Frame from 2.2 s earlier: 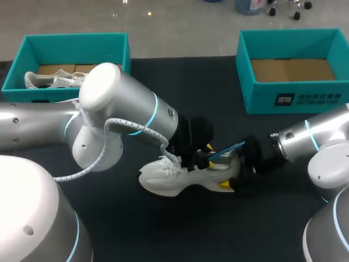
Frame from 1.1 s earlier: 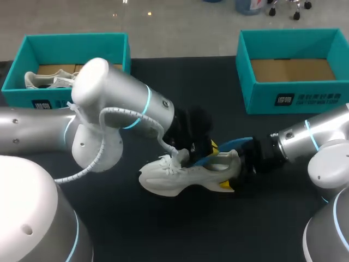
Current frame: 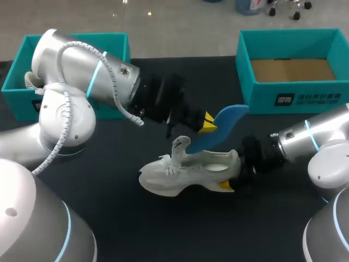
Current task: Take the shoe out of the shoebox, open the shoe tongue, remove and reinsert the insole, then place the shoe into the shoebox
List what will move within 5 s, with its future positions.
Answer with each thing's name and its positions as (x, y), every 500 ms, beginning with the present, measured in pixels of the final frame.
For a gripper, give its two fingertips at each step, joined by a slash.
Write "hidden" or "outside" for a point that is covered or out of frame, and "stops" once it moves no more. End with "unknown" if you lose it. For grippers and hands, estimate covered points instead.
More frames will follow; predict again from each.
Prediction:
blue and black insole: (219, 129) (222, 126) (223, 124) (225, 115) (222, 95) (223, 78) (213, 70) (208, 76) (203, 84) stops
robot's left gripper: (214, 127)/(214, 128) (219, 122)/(219, 123) (219, 122)/(219, 123) (223, 112)/(223, 113) (218, 85)/(218, 86) (218, 61)/(218, 61) (201, 53)/(201, 53) (194, 60)/(194, 60) (188, 70)/(187, 70) stops

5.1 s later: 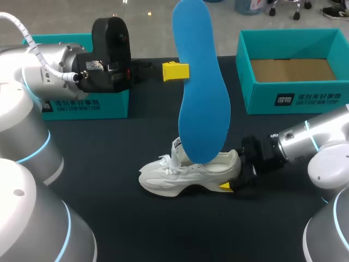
robot's right gripper: (220, 188)/(218, 165) (227, 186)/(226, 163) (230, 180)/(229, 156) (232, 175)/(233, 149) (231, 174)/(233, 148) (230, 175)/(233, 148) (229, 176)/(229, 149) (227, 175)/(228, 149) (219, 163)/(219, 136) (206, 160)/(204, 135) (209, 162)/(209, 151)

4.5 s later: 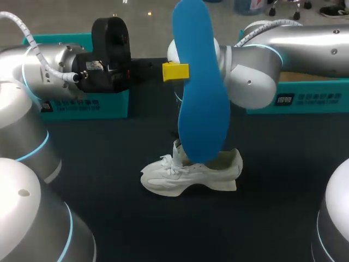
white sneaker: (191, 172) (191, 172) (191, 173) (192, 168) (193, 159) (194, 152) (193, 150) (194, 151) (194, 154) (193, 156) (192, 157)
robot's right gripper: (206, 160)/(204, 135) (209, 162)/(209, 151) (211, 157)/(211, 156) (208, 159)/(209, 158) (208, 156)/(209, 155) (211, 160)/(213, 160) (206, 159)/(207, 159) (199, 159)/(200, 159) (204, 164)/(205, 164) (199, 155)/(210, 157) (198, 149)/(223, 153)

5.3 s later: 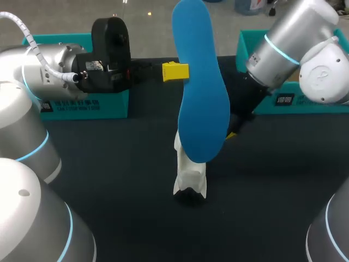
blue and black insole: (202, 84) (202, 84) (202, 84) (202, 84) (202, 84) (193, 80) (184, 76) (187, 70) (186, 74) (186, 80) (188, 83)
robot's left gripper: (187, 70)/(186, 70) (187, 70)/(186, 70) (187, 70)/(186, 70) (187, 70)/(186, 70) (187, 70)/(186, 70) (187, 70)/(186, 71) (173, 75)/(173, 76) (177, 70)/(177, 71) (176, 77)/(175, 78) (179, 77)/(179, 78) (179, 87)/(179, 88)
robot's right gripper: (198, 131)/(221, 137) (202, 134)/(224, 141) (201, 129)/(223, 136) (223, 109)/(236, 121) (240, 86)/(246, 104) (243, 83)/(247, 101) (244, 83)/(247, 102) (243, 83)/(247, 101) (243, 83)/(247, 101) (243, 83)/(247, 101) (244, 72)/(246, 93)

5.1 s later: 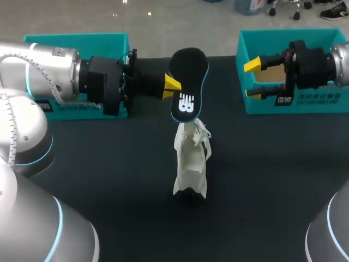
blue and black insole: (188, 83) (195, 86) (208, 81) (218, 82) (223, 80) (223, 87) (219, 91) (213, 99) (209, 98) (210, 96) (211, 95)
robot's left gripper: (179, 88)/(179, 89) (186, 88)/(186, 89) (201, 87)/(201, 87) (214, 87)/(214, 87) (219, 88)/(219, 89) (213, 80)/(205, 94) (205, 61)/(184, 84) (207, 59)/(179, 76) (211, 51)/(178, 64) (215, 57)/(179, 61) (215, 59)/(179, 58)
robot's right gripper: (244, 70)/(246, 92) (237, 59)/(239, 83) (227, 59)/(230, 83) (228, 68)/(228, 75) (228, 73)/(228, 74) (228, 79)/(228, 81) (223, 84)/(223, 85) (216, 90)/(216, 91) (212, 90)/(212, 91) (214, 89)/(214, 90) (215, 87)/(215, 88)

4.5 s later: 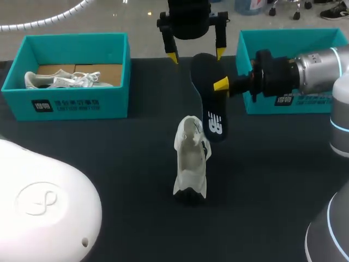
blue and black insole: (210, 96) (211, 95) (212, 93) (213, 92) (215, 93) (216, 94) (220, 88) (224, 82) (227, 77) (226, 74) (225, 73)
robot's left gripper: (215, 57)/(179, 60) (216, 59)/(179, 58) (216, 59)/(180, 57) (222, 51)/(185, 53) (213, 42)/(178, 54) (197, 39)/(167, 58) (191, 36)/(167, 60) (185, 40)/(168, 65) (185, 42)/(174, 68) (196, 49)/(191, 70) (214, 52)/(212, 62)
robot's right gripper: (214, 88)/(214, 89) (215, 87)/(215, 88) (216, 86)/(216, 88) (217, 84)/(217, 85) (220, 85)/(220, 86) (220, 86)/(220, 87) (221, 86)/(221, 87) (228, 73)/(228, 75) (231, 74)/(231, 75) (230, 63)/(230, 65) (228, 65)/(228, 66)

